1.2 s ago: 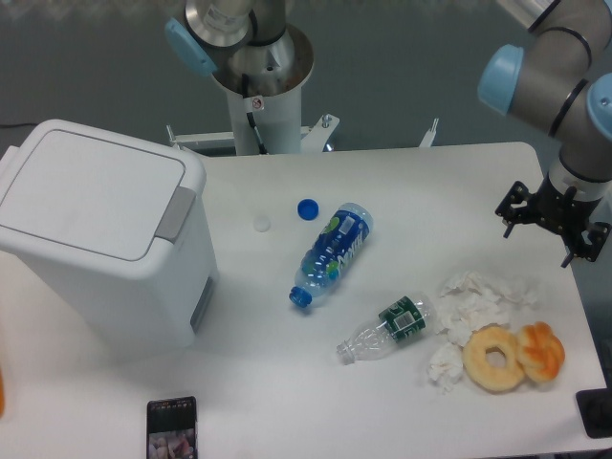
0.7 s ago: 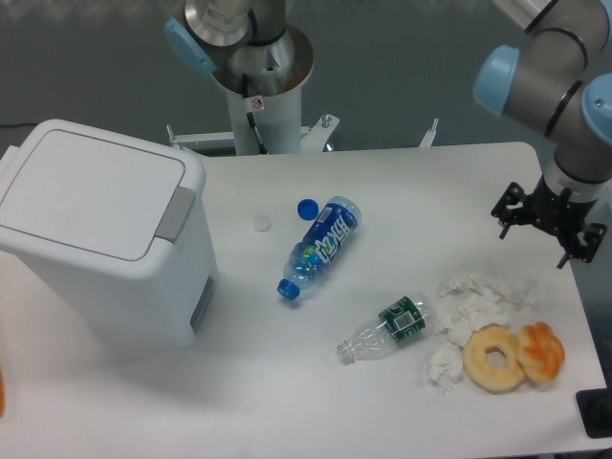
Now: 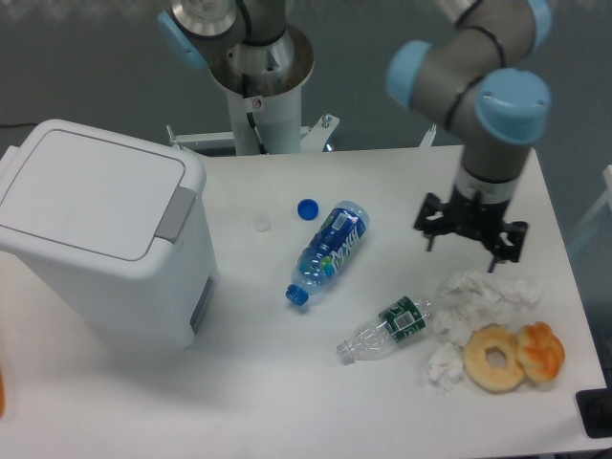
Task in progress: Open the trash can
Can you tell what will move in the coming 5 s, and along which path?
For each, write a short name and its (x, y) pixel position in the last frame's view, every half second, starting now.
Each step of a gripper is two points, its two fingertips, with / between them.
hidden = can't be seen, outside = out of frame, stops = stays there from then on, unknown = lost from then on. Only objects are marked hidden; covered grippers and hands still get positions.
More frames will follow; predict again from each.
white trash can lid: (90, 193) (90, 193) (90, 193) (90, 193) (90, 193) (90, 193) (90, 193) (83, 186) (50, 153) (20, 137) (19, 137)
gripper: (486, 266)/(430, 247) (402, 277)/(341, 263) (335, 250)/(269, 239) (301, 229)/(231, 219) (254, 223)/(221, 217) (196, 217)/(193, 216) (179, 220)/(176, 219) (180, 225)/(176, 224) (181, 226)/(177, 225) (218, 225)/(147, 205) (312, 222)/(242, 204)

